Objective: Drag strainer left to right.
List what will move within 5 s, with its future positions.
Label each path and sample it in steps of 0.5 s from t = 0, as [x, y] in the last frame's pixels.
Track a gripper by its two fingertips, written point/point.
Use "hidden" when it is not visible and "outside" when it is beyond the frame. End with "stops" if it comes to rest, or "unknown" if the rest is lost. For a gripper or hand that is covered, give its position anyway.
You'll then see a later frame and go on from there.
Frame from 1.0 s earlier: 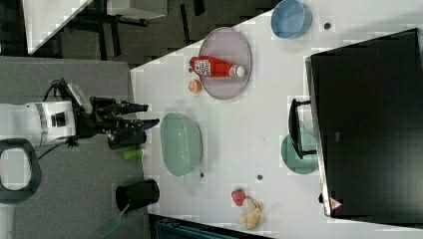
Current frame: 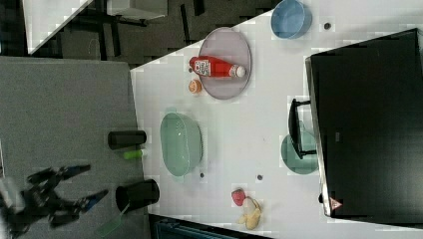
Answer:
green oval strainer: [181, 144] [181, 144] [182, 144] [182, 144] [183, 145] [187, 146] [196, 147] [211, 142] [225, 142] [240, 144] [249, 142]
black robot gripper: [91, 167]/[108, 191] [129, 156]/[141, 175] [151, 148]/[160, 168] [166, 140]/[173, 163] [181, 133]/[186, 159] [191, 132]/[195, 159] [200, 133]/[203, 161] [216, 127]/[219, 157] [234, 127]/[236, 158] [253, 129]/[254, 161] [265, 125]/[267, 159]

